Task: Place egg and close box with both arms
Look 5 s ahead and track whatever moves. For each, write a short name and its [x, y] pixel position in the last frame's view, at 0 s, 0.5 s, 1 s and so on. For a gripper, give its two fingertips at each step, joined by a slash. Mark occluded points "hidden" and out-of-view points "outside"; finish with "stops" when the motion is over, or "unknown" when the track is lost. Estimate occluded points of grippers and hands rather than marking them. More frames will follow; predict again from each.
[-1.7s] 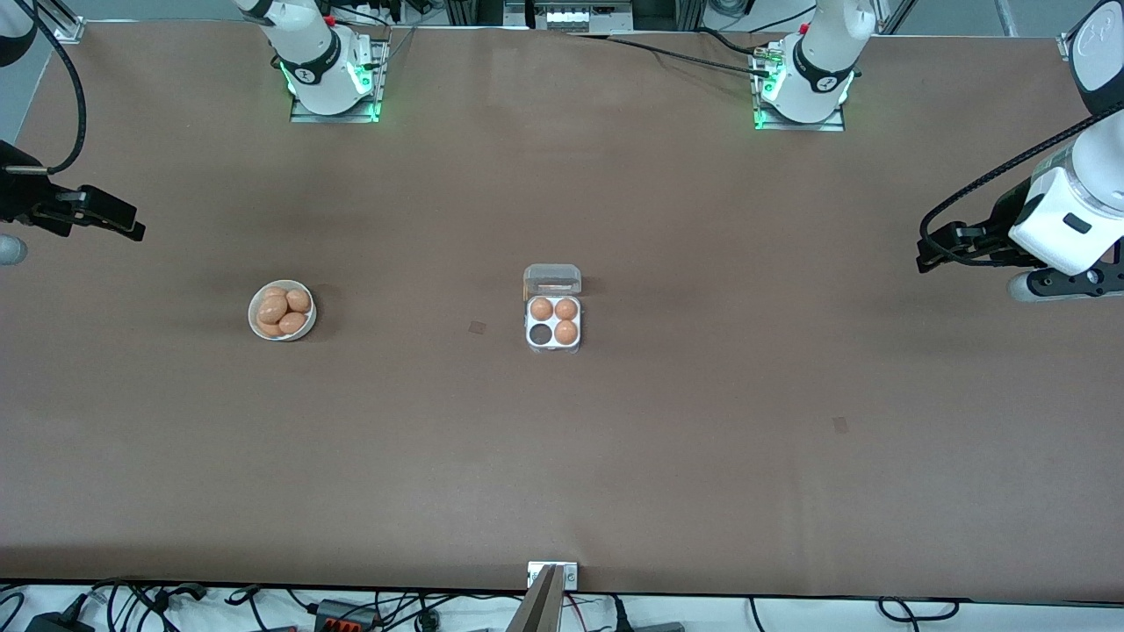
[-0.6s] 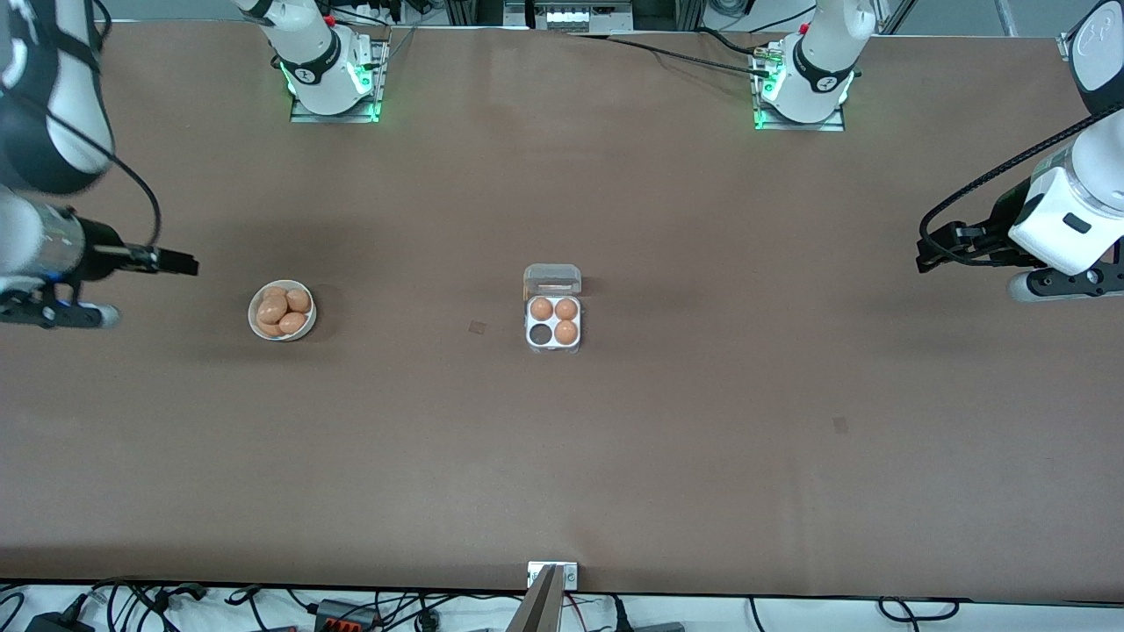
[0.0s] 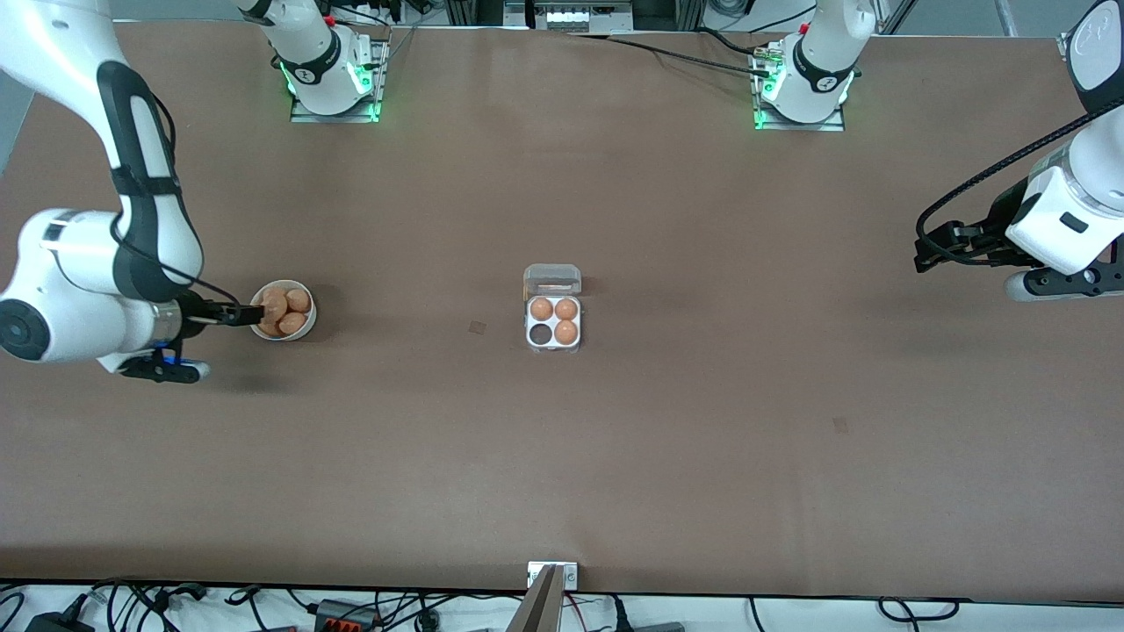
brown egg: [272, 309] [272, 309] [272, 309] [272, 309] [270, 311] [268, 317] [357, 333] [475, 330] hidden hidden hidden
robot's left gripper: [920, 266]/[988, 261] [920, 265]/[987, 261] [919, 265]/[986, 261] [919, 265]/[986, 261] [919, 265]/[986, 261] [919, 265]/[986, 261] [917, 265]/[985, 261] [907, 263]/[975, 260] [907, 263]/[976, 260] [903, 262]/[973, 260] [897, 260]/[966, 260]
robot's right gripper: [211, 305]/[259, 311] [234, 305]/[277, 312] [245, 307]/[284, 314] [253, 309]/[286, 315] [262, 310]/[282, 314] [243, 325]/[264, 328] [346, 344]/[372, 339] [457, 348]/[483, 342] [512, 340]/[536, 335] [526, 339]/[550, 335] [524, 340]/[547, 336]

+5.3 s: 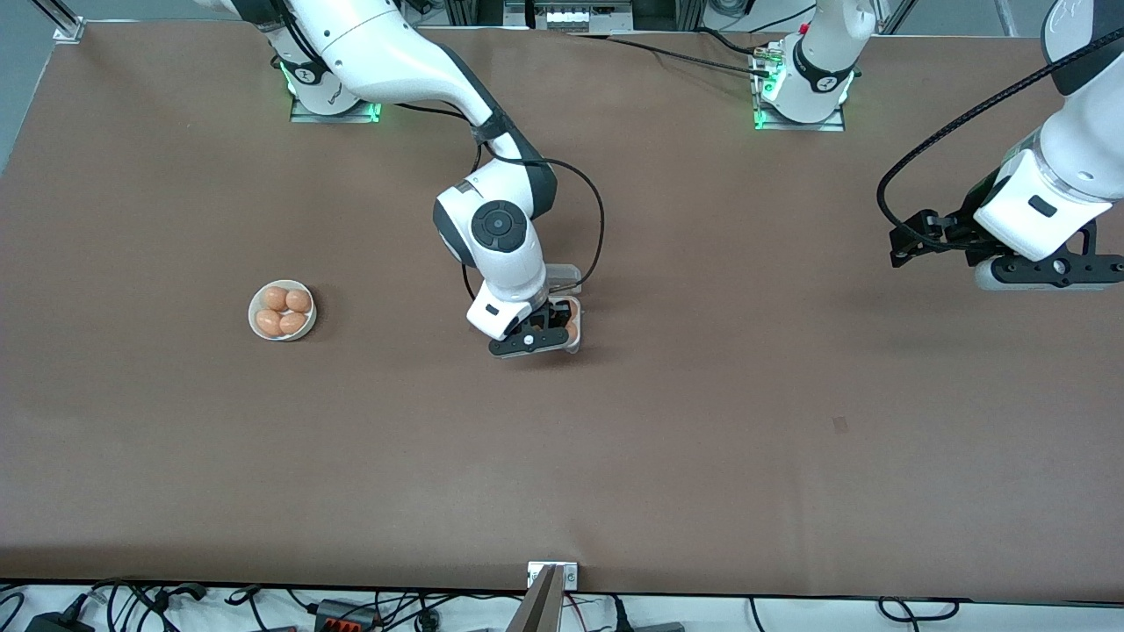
robot's left gripper: [896, 260]/[966, 260] [891, 265]/[959, 264] [885, 263]/[952, 263] [877, 261]/[944, 261] [873, 259]/[913, 260] [895, 257]/[895, 257] [847, 246]/[847, 246] [692, 208]/[692, 208] [582, 213]/[582, 213] [562, 214]/[562, 214] [554, 227]/[555, 227]
robot's right gripper: [524, 340]/[547, 336] [525, 338]/[548, 334] [516, 336]/[559, 330] [431, 342]/[488, 344] [299, 333]/[361, 340] [177, 331]/[240, 340] [71, 301]/[136, 310] [51, 264]/[122, 270] [75, 239]/[142, 242] stops

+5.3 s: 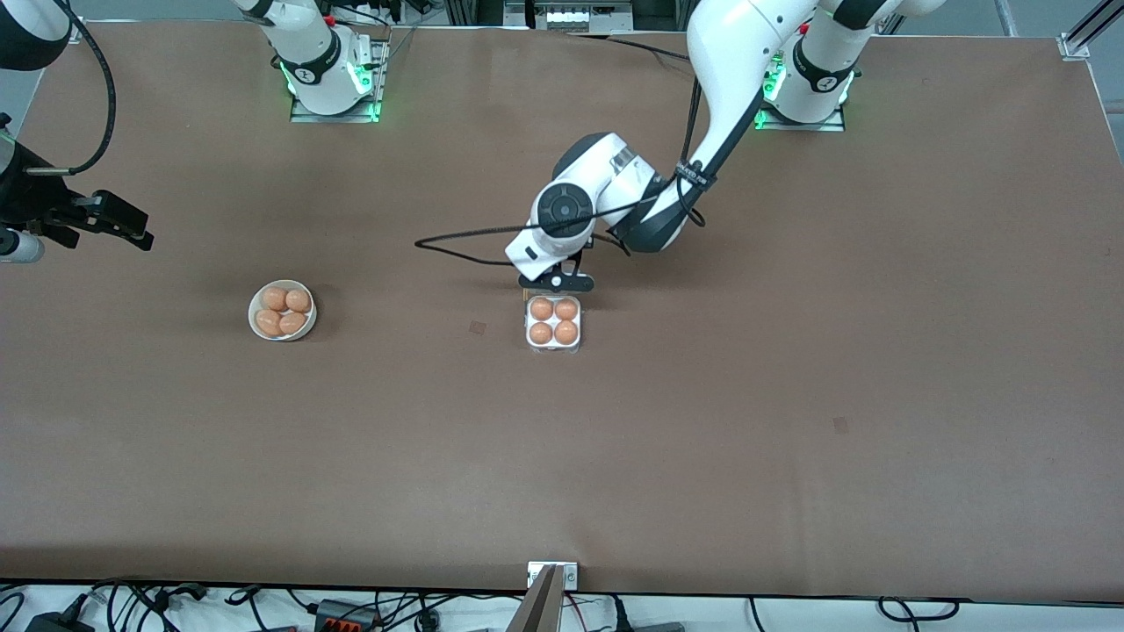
clear plastic egg box lid: [551, 283] [553, 302] [553, 316] stops
robot's left gripper: [554, 243]/[555, 243] [547, 266]/[547, 266] [543, 283]/[543, 283] [569, 290]/[570, 290] [664, 269]/[665, 269] [740, 261]/[742, 262] [784, 246]/[786, 247] [827, 250]/[843, 252] [858, 260]/[918, 264] [896, 270]/[961, 267] [888, 264]/[954, 261]

